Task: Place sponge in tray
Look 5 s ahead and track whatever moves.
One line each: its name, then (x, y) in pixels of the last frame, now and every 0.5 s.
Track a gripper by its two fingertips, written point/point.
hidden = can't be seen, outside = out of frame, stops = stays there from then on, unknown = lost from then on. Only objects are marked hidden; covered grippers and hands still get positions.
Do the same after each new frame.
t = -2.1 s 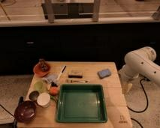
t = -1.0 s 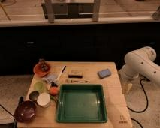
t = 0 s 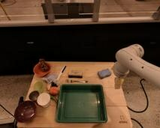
robot's right gripper: (117, 89)/(113, 72) (115, 86)/(111, 70) (115, 85)/(110, 69) (114, 83)/(109, 68) (114, 82)/(109, 67) (114, 81)/(109, 66) (115, 80)/(109, 66) (115, 80)/(109, 66) (114, 80)/(109, 66) (114, 80)/(108, 67) (113, 81)/(107, 68)

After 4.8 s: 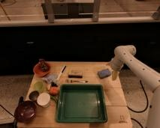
robot's right gripper: (113, 81)/(107, 67) (112, 81)/(106, 68) (110, 82)/(106, 69) (110, 83)/(105, 70) (110, 84)/(105, 71) (109, 84)/(105, 71) (109, 84)/(105, 72) (109, 84)/(105, 72) stops

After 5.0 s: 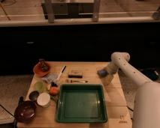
blue sponge: (104, 72) (104, 72) (104, 72) (104, 75) (103, 75) (104, 74) (105, 73) (105, 73) (104, 74) (103, 75) (101, 78)
robot's right gripper: (108, 84)/(104, 72) (107, 84)/(104, 72) (107, 83)/(104, 72) (106, 80)/(105, 75) (106, 78)/(105, 77) (107, 77)/(107, 76) (108, 76)/(107, 75) (108, 76)/(108, 75) (108, 76)/(107, 75) (107, 77)/(106, 76) (106, 79)/(105, 78)

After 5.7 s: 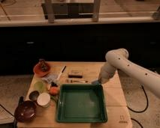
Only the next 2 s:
blue sponge: (97, 82) (92, 86) (88, 89) (84, 93) (82, 95)
robot's right gripper: (101, 84)/(101, 82) (96, 87)/(96, 86) (92, 90)/(91, 89) (88, 93)/(87, 92) (87, 94)/(86, 94)

